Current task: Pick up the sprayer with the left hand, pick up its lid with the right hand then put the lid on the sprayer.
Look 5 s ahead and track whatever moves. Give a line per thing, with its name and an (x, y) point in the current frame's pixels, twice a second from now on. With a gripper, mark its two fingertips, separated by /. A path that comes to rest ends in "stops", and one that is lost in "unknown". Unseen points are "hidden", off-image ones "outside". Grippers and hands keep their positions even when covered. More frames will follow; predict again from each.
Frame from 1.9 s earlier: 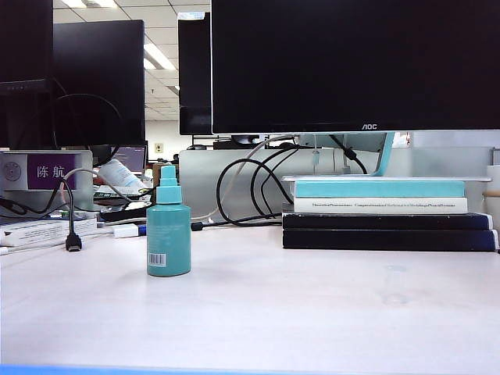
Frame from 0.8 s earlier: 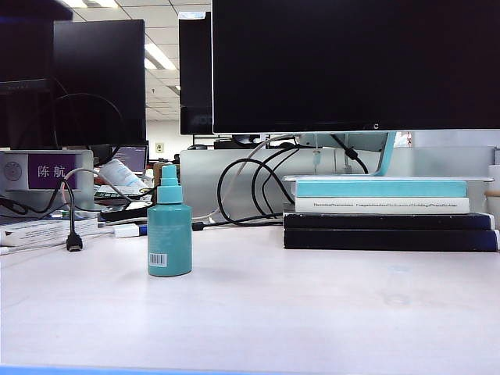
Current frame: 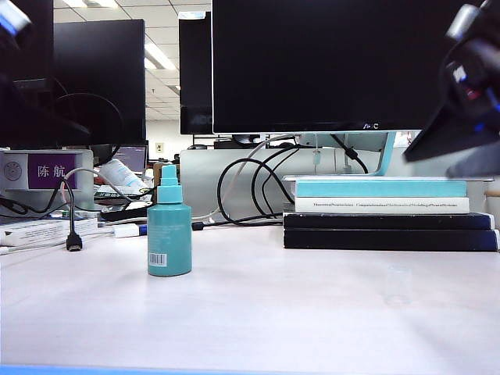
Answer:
teal spray bottle: (169, 227) (169, 227) (169, 227) (169, 227) (169, 227) (169, 227) (169, 227) (169, 227) (169, 227) (179, 227) (202, 230)
clear plastic lid: (397, 285) (397, 285) (397, 285) (397, 285) (397, 285) (402, 285) (398, 270) (376, 237) (338, 165) (312, 117) (297, 101)
robot's left gripper: (82, 133)/(84, 133) (125, 186)/(126, 186) (142, 195)/(144, 190) (147, 219)/(152, 215) (152, 227)/(157, 224) (160, 226)/(165, 224) (162, 229)/(167, 228) (167, 227)/(172, 227) (176, 232)/(179, 230) (187, 231)/(188, 229) (212, 234)/(211, 233)
robot's right gripper: (411, 154)/(454, 169) (392, 183)/(441, 206) (372, 237)/(425, 259) (375, 275)/(432, 284) (373, 281)/(411, 287) (385, 286)/(405, 290) (384, 279)/(396, 281) (362, 242)/(372, 246) (322, 165)/(330, 171) (299, 118)/(306, 125) (283, 97)/(288, 106)

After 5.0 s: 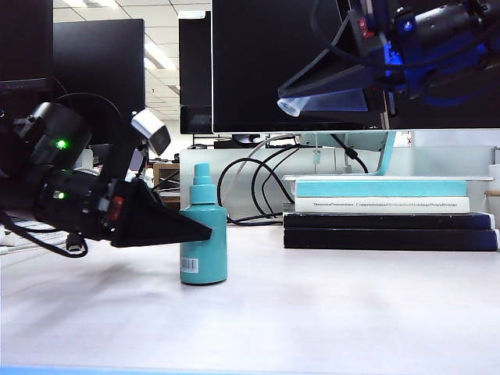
teal spray bottle: (203, 230) (218, 231) (255, 236) (259, 237) (260, 237) (264, 237) (269, 237) (275, 237) stops
clear plastic lid: (296, 100) (297, 104) (305, 126) (295, 131) (282, 144) (280, 139) (280, 139) (271, 143) (267, 148) (272, 150) (275, 152)
robot's left gripper: (212, 234)/(211, 233) (238, 235)/(234, 227) (268, 239)/(270, 242) (269, 239)/(270, 242) (271, 240)/(272, 242) (275, 242)/(274, 244) (281, 239)/(281, 239) (286, 243)/(286, 244) stops
robot's right gripper: (282, 96)/(287, 106) (281, 99)/(285, 109) (293, 132)/(299, 139) (292, 116)/(299, 123) (270, 148)/(277, 154) (268, 142)/(275, 148) (265, 135)/(271, 140) (262, 148)/(269, 154) (262, 159)/(269, 162) stops

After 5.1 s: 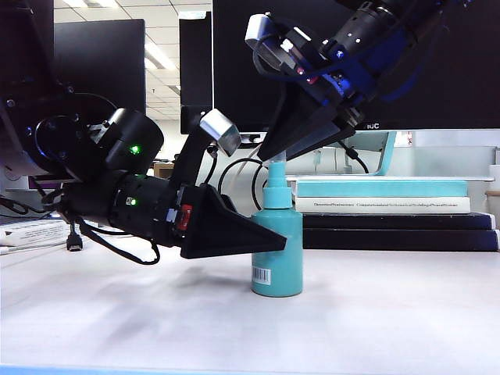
teal spray bottle: (277, 237) (277, 237) (278, 237) (278, 237) (275, 236) (271, 236) (263, 234) stops
clear plastic lid: (275, 152) (276, 153) (280, 163) (280, 166) (276, 168) (270, 171) (262, 172) stops
robot's left gripper: (288, 244)/(287, 245) (287, 244)/(287, 245) (288, 244)/(288, 246) (288, 245)/(288, 246) (288, 246)/(287, 247) (278, 246)/(277, 246) (266, 261)/(266, 257) (240, 196)/(246, 190) (123, 168)/(138, 165) (30, 73)/(64, 66) outside
robot's right gripper: (263, 160)/(270, 163) (264, 160)/(270, 164) (271, 170)/(278, 173) (272, 172)/(279, 175) (251, 174)/(295, 191) (285, 116)/(325, 136) (317, 65)/(357, 88) (337, 67)/(380, 85) (395, 23)/(448, 43) outside outside

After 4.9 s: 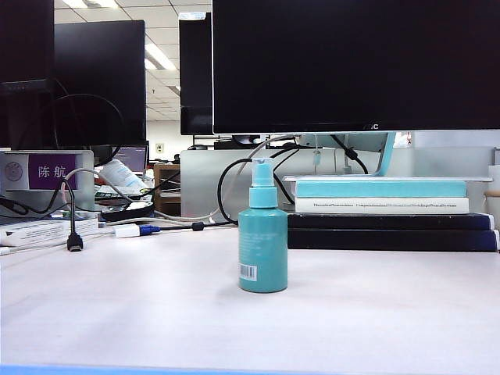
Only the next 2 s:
robot's left gripper: outside/(9, 85) outside outside outside outside

